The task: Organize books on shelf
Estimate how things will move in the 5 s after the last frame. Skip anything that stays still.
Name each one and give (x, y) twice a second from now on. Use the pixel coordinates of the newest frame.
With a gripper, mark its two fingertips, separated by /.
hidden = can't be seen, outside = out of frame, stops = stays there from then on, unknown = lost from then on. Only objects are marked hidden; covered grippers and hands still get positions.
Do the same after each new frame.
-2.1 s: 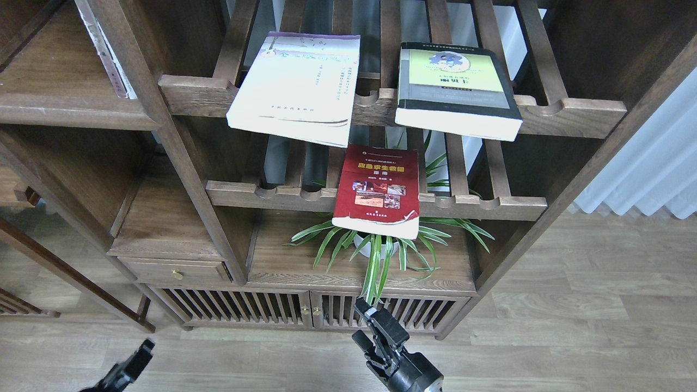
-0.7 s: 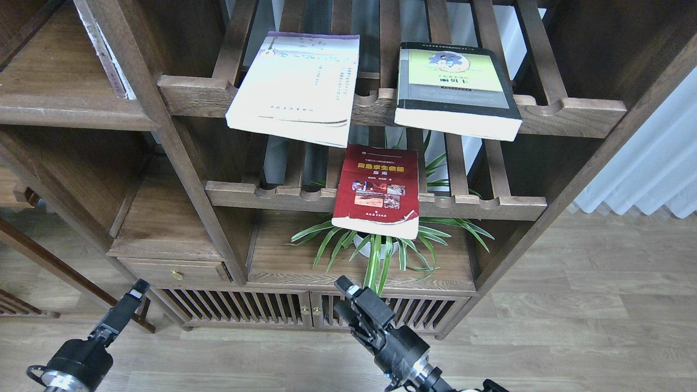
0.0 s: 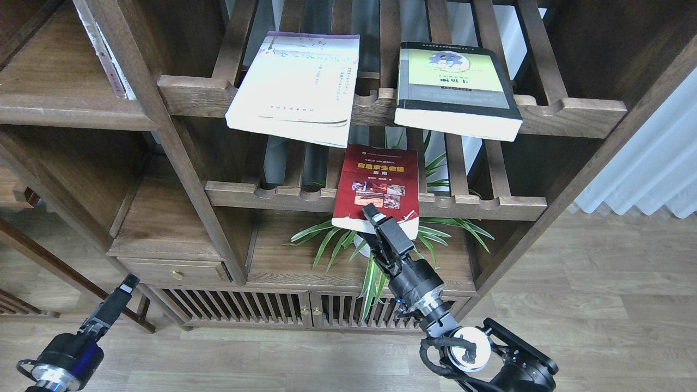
red book: (378, 192) (378, 189) (360, 222) (319, 293) (310, 311) (304, 323) (307, 329) (307, 331) (281, 321) (213, 268) (121, 167)
robot's left gripper: (112, 272)/(154, 300) (108, 263)/(151, 290) (103, 269)/(145, 295) (140, 274)/(180, 301) (215, 290)/(254, 315) (267, 299)/(303, 323) (290, 309)/(304, 319) (293, 312)/(295, 314) (269, 305)/(271, 306) (184, 251)/(187, 254) (25, 104)/(31, 108)
robot's right gripper: (385, 208)/(345, 232) (379, 202)/(377, 203) (370, 230)/(368, 231) (329, 312)/(328, 314) (320, 332)/(318, 334) (318, 335)/(316, 338) (315, 345)/(313, 347) (318, 350)/(315, 354) (341, 333)/(311, 374) (337, 336)/(308, 379) (338, 342)/(310, 385)

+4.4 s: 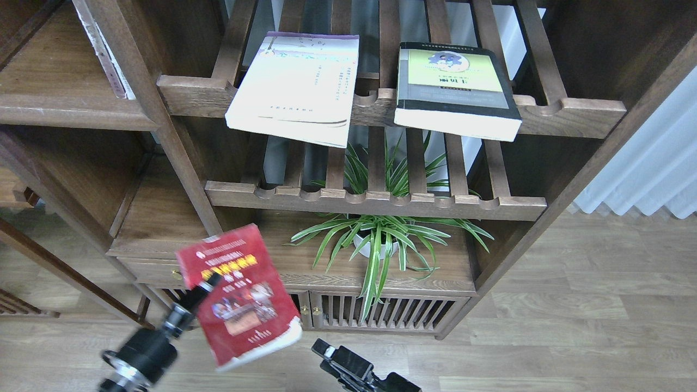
red book: (239, 296) (146, 195) (54, 94) hidden hidden hidden hidden (63, 39) stops
robot's left gripper: (225, 275)/(228, 277) (69, 150)/(74, 153) outside outside outside outside outside outside outside outside outside/(28, 119)
robot's right gripper: (336, 334)/(307, 377) (338, 342)/(310, 385) (340, 343)/(311, 385) (340, 343)/(311, 386) (339, 343)/(311, 386) (340, 343)/(311, 385) (340, 342)/(311, 384) (342, 338)/(312, 380) (342, 337)/(313, 378) (342, 320)/(310, 360) (354, 268)/(316, 301)

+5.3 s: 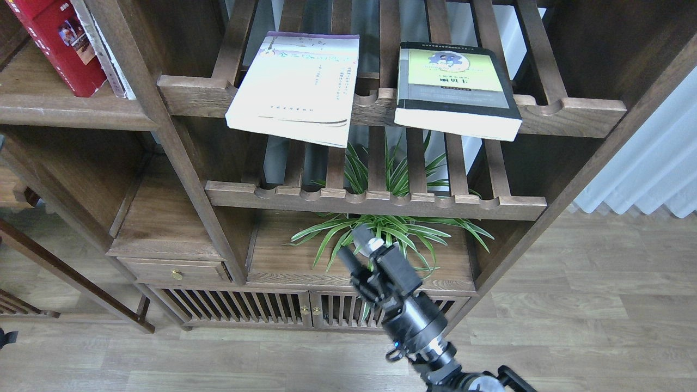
green and black book: (456, 91) (456, 91) (456, 91) (456, 91) (458, 90) (461, 89) (463, 81) (463, 98) (439, 177) (374, 263) (325, 294)
robot's left gripper: outside/(42, 154) outside/(42, 160) outside/(40, 160) outside/(40, 163) outside/(39, 161) outside/(34, 160) outside/(33, 159) outside/(43, 168) (96, 209)/(152, 232) (199, 259)/(244, 284) (253, 272)/(293, 296)
robot's right gripper: (372, 215)/(327, 245) (439, 129)/(385, 155) (482, 92)/(422, 115) (504, 92)/(442, 113) (501, 85)/(442, 106) (500, 86)/(450, 106) (485, 96)/(476, 101) (466, 156)/(464, 157) (454, 237)/(452, 239) (390, 292)/(388, 294) (330, 323)/(327, 325)

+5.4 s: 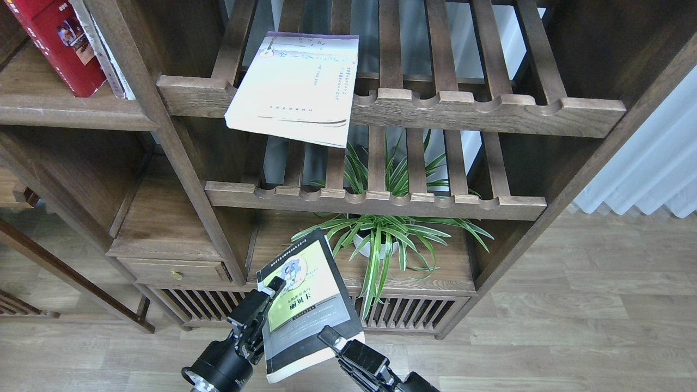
green and black book: (308, 305) (306, 302) (156, 198) (27, 93) (7, 89) hidden hidden (20, 2) (29, 24) (37, 49) (36, 48)
robot's left gripper: (290, 282)/(303, 290) (291, 278)/(293, 279) (145, 191)/(149, 193) outside outside outside outside outside outside outside outside/(17, 97)
robot's right gripper: (320, 334)/(317, 336) (341, 323)/(311, 361) (352, 328)/(318, 373) (357, 330)/(323, 374) (364, 327)/(330, 370) (365, 326)/(331, 368) (365, 325)/(331, 367) (370, 322)/(336, 363) (371, 321)/(337, 361) (384, 300)/(347, 335) (388, 267)/(348, 299)

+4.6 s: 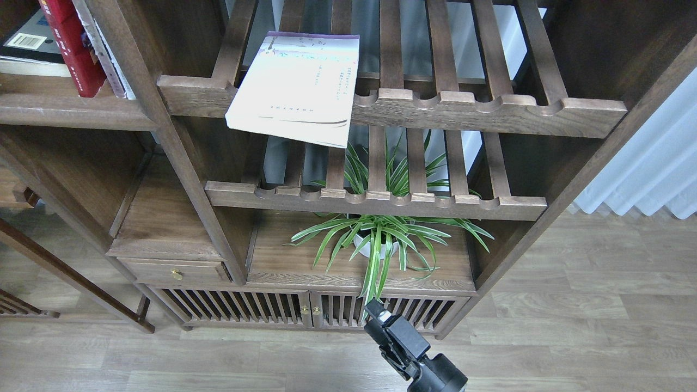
white and purple book: (296, 88) (296, 88) (296, 88) (296, 88) (297, 86) (297, 80) (293, 107) (281, 188) (269, 270) (258, 286) (248, 288)
robot's left gripper: outside outside/(24, 113) outside/(35, 170) outside/(34, 174) outside/(35, 175) outside/(31, 176) outside/(37, 202) (118, 248)/(164, 277) (179, 252)/(224, 279) (240, 258)/(260, 272) (243, 253)/(248, 257)
robot's right gripper: (385, 297)/(348, 331) (387, 259)/(347, 291) (355, 182)/(312, 225) (337, 124)/(292, 172) (330, 94)/(285, 142) (329, 89)/(315, 101) (306, 134)/(304, 136) (290, 246)/(288, 248) (298, 296)/(296, 299) (281, 313)/(279, 315) (293, 301)/(270, 340)

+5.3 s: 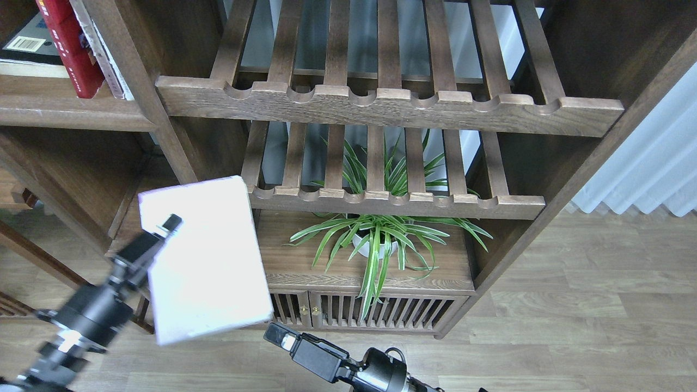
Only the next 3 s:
white and purple book: (205, 259) (33, 103) (2, 95) (20, 17) (24, 16) hidden hidden
robot's left gripper: (192, 218)/(197, 221) outside outside outside outside outside outside/(3, 61)
robot's right gripper: (294, 301)/(264, 360) (305, 292)/(274, 348) (302, 292)/(270, 348) (303, 296)/(271, 352) (303, 296)/(271, 352) (332, 266)/(296, 313) (344, 253)/(307, 297)

